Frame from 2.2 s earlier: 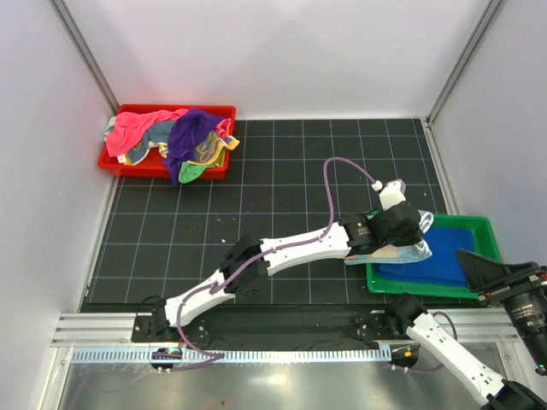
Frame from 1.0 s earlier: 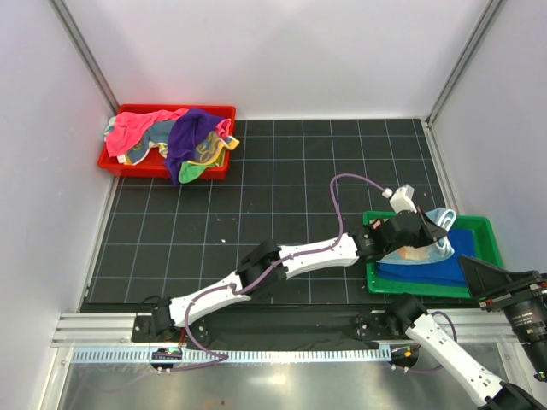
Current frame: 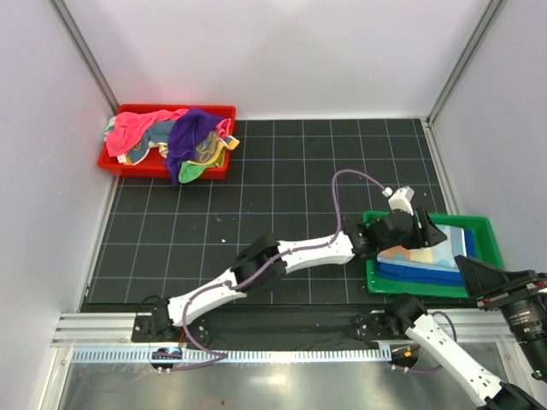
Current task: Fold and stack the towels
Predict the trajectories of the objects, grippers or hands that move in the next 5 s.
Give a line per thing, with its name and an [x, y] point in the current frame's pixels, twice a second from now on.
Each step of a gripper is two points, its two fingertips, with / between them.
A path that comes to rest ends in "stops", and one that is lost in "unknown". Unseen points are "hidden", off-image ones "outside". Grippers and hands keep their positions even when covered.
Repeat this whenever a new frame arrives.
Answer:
purple towel: [188, 138] [188, 138] [188, 138] [188, 138] [188, 138] [188, 138] [188, 138] [188, 138] [189, 143] [203, 154] [235, 185]
left gripper: [447, 237]/[430, 245] [327, 163]/[321, 183] [235, 140]/[226, 154] [200, 133]/[188, 145] [204, 137]/[190, 148] [202, 140]/[190, 149] [191, 144]/[187, 148] [190, 145]/[186, 148] [193, 142]/[190, 145] [237, 164]/[234, 168] [276, 196]/[272, 200]
right gripper: [457, 255]/[455, 259] [372, 220]/[379, 237] [324, 187]/[324, 202] [302, 172]/[299, 186] [303, 172]/[299, 186] [304, 173]/[300, 187] [304, 174]/[301, 189] [304, 174]/[301, 189] [304, 174]/[301, 189] [307, 174]/[304, 188] [315, 178]/[317, 189]

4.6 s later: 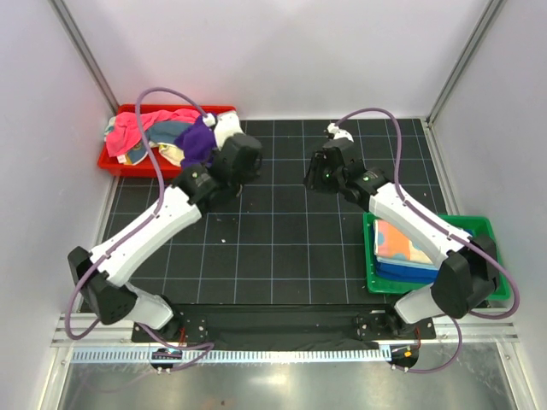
purple towel: [209, 157] [246, 197] [265, 225] [289, 255] [294, 260] [295, 260] [300, 248] [300, 244] stops
left gripper: [255, 174]/[251, 178] [284, 206]/[281, 209] [324, 252]/[315, 259] [325, 255]/[312, 268] [283, 228]/[273, 241] [239, 219]/[230, 230] [251, 205]/[239, 216] [257, 184]/[239, 193] [258, 184]/[232, 191] [258, 185]/[232, 191] [256, 184]/[238, 190]
right gripper: [309, 173]/[306, 187] [318, 179]/[321, 190] [323, 185]/[327, 198] [307, 184]/[312, 198] [282, 185]/[290, 197] [267, 193]/[275, 204] [309, 196]/[312, 201] [325, 200]/[338, 204] [322, 185]/[339, 189] [318, 181]/[337, 184] [319, 183]/[334, 185]

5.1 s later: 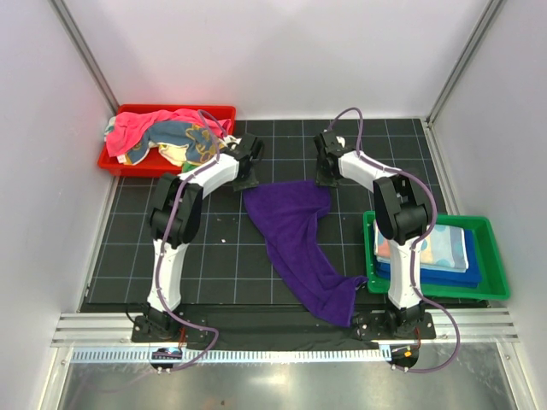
purple towel: [300, 243] [300, 243] [298, 207] [300, 200] [305, 195] [302, 190] [289, 203] [282, 208] [283, 202] [284, 198] [285, 195]
left gripper: [256, 184]/[238, 190] [251, 184]/[247, 185] [243, 147]/[241, 150] [226, 142]/[224, 145] [220, 150]/[218, 153] [210, 154]/[208, 159] [221, 132]/[219, 135] [246, 116]/[244, 119] [248, 118]/[246, 121] [248, 116]/[246, 119] [248, 110]/[245, 114]
right gripper: [319, 184]/[333, 185] [322, 181]/[327, 183] [337, 140]/[337, 144] [355, 131]/[356, 135] [374, 131]/[374, 136] [392, 140]/[393, 144] [360, 131]/[362, 135] [328, 118]/[330, 122] [329, 124]/[331, 127] [330, 121]/[332, 124] [330, 115]/[331, 118]

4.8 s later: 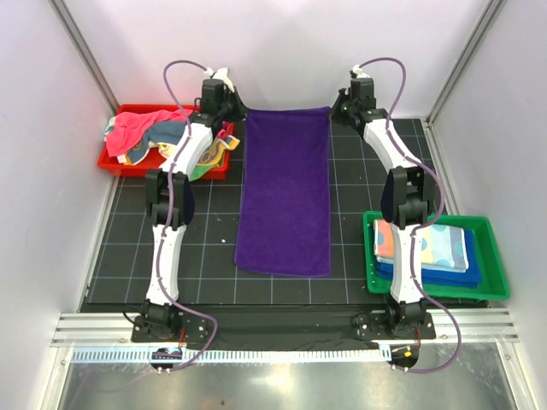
purple towel: [285, 195] [285, 196] [285, 203] [284, 218] [284, 227] [284, 229] stops
left gripper: [248, 110]/[245, 114] [248, 111]/[245, 114] [246, 129]/[243, 133] [241, 160]/[238, 164] [239, 183]/[237, 187] [239, 197]/[237, 200] [239, 210]/[236, 214] [238, 216]/[236, 219] [238, 220]/[236, 223] [238, 225]/[236, 229] [238, 231]/[236, 234]
right gripper: [330, 113]/[332, 116] [329, 119]/[331, 122] [332, 136]/[334, 140] [330, 168]/[332, 171] [330, 188]/[331, 192] [331, 202]/[332, 205] [331, 212]/[332, 216] [332, 220]/[333, 223] [332, 225]/[334, 228] [333, 229]/[335, 232] [334, 233]/[336, 236]

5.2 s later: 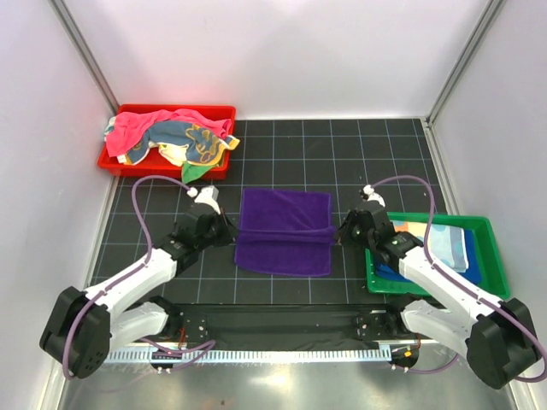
left gripper: [238, 232]/[236, 236] [239, 244]/[237, 248] [239, 246]/[232, 254] [248, 224]/[240, 232] [249, 231]/[240, 236] [244, 246]/[237, 249] [242, 253]/[237, 256] [237, 257]/[234, 260] [238, 248]/[229, 254] [249, 246]/[234, 251] [249, 254]/[231, 258]
right gripper: [334, 234]/[336, 237] [332, 245]/[334, 248] [333, 245]/[340, 256] [334, 239]/[340, 249] [331, 239]/[337, 245] [327, 246]/[332, 250] [328, 256]/[332, 259] [330, 262]/[335, 266] [332, 243]/[341, 250] [323, 207]/[336, 213] [319, 196]/[334, 203]

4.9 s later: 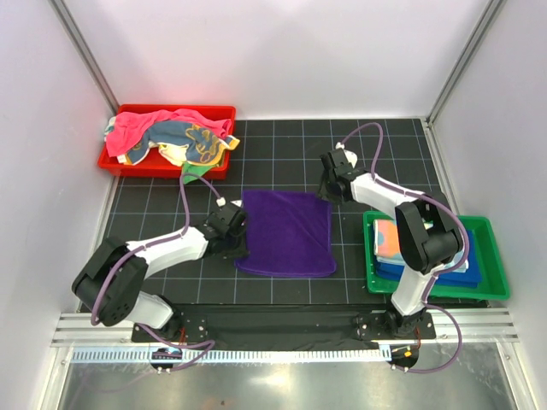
left gripper: [249, 254]/[231, 258] [249, 254]/[231, 258] [249, 254]/[231, 258] [249, 254]/[231, 259] [249, 255]/[232, 259] [249, 255]/[232, 260] [248, 257]/[231, 261] [243, 261]/[228, 265] [241, 266]/[228, 270] [243, 263]/[236, 267] [238, 265]/[233, 267]
right gripper: [319, 196]/[334, 203] [320, 196]/[335, 202] [322, 197]/[335, 203] [323, 199]/[335, 204] [325, 196]/[335, 201] [327, 188]/[334, 191] [327, 199]/[336, 204] [321, 231]/[332, 236] [317, 260]/[330, 265] stops

